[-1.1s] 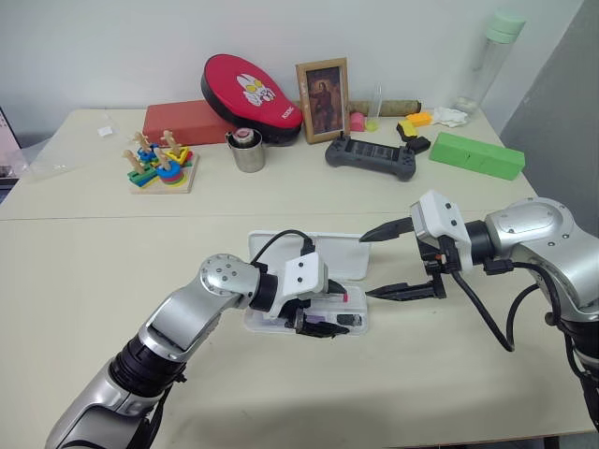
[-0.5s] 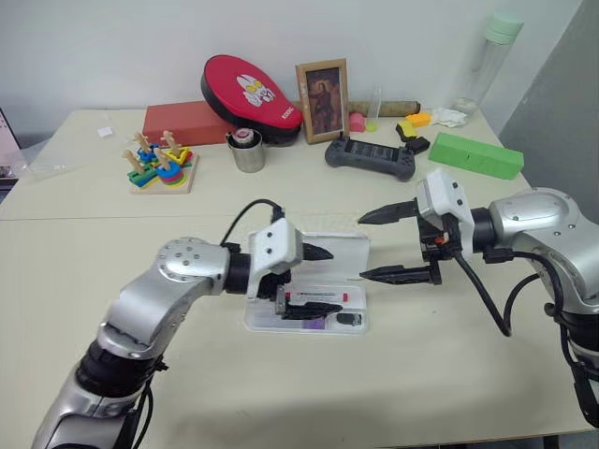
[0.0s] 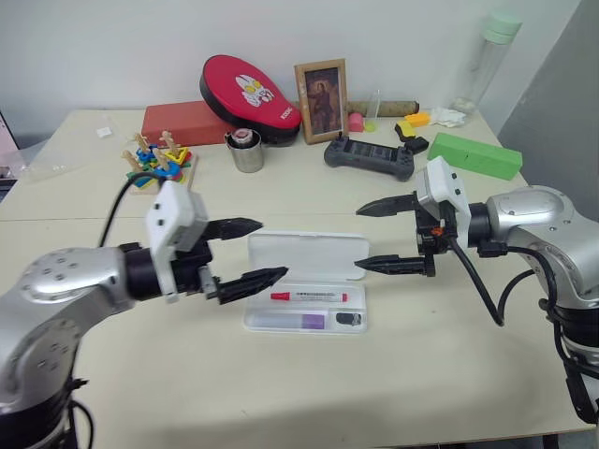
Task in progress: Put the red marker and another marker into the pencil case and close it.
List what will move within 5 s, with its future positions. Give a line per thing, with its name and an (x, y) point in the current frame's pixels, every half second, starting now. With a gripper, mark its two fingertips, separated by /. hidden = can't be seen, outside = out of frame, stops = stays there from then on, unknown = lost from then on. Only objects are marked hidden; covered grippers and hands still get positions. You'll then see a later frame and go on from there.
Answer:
translucent white pencil case: (307, 283) (307, 283) (307, 283) (307, 283) (307, 283) (306, 286) (305, 293) (305, 300) (304, 309) (303, 315) (302, 318)
red marker: (309, 297) (309, 297) (309, 297) (309, 297) (309, 297) (308, 299) (307, 303) (307, 305) (307, 312) (304, 320) (304, 320)
purple marker: (289, 321) (289, 321) (289, 321) (289, 321) (289, 321) (288, 323) (285, 327) (284, 329) (283, 332) stops
left gripper: (263, 224)/(288, 269) (222, 254)/(248, 300) (214, 254)/(242, 300) (212, 255)/(241, 301) (210, 256)/(239, 302) (208, 254)/(238, 299) (206, 252)/(237, 297) (206, 253)/(236, 299) (206, 266)/(234, 313) (209, 286)/(232, 339) (208, 284)/(232, 338)
right gripper: (356, 213)/(354, 263) (357, 187)/(343, 227) (356, 190)/(346, 210) (351, 211)/(350, 215) (348, 227)/(348, 230) (343, 235)/(343, 238) (335, 243)/(335, 245) (326, 255)/(327, 258) (316, 267)/(317, 270) (303, 273)/(304, 276) (296, 282)/(297, 285)

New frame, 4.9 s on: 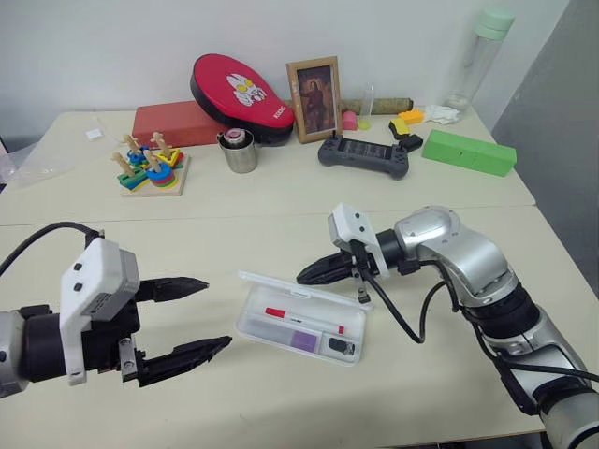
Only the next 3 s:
left gripper: (209, 284)/(232, 339) (206, 282)/(229, 338) (204, 284)/(227, 340) (202, 287)/(225, 345) (200, 289)/(223, 348) (197, 287)/(226, 333) (186, 280)/(226, 311)
right gripper: (297, 278)/(298, 282) (291, 297)/(292, 300) (292, 307)/(293, 310) (292, 318)/(294, 321) (291, 326)/(292, 330) (317, 305)/(318, 308) (347, 282)/(348, 285)

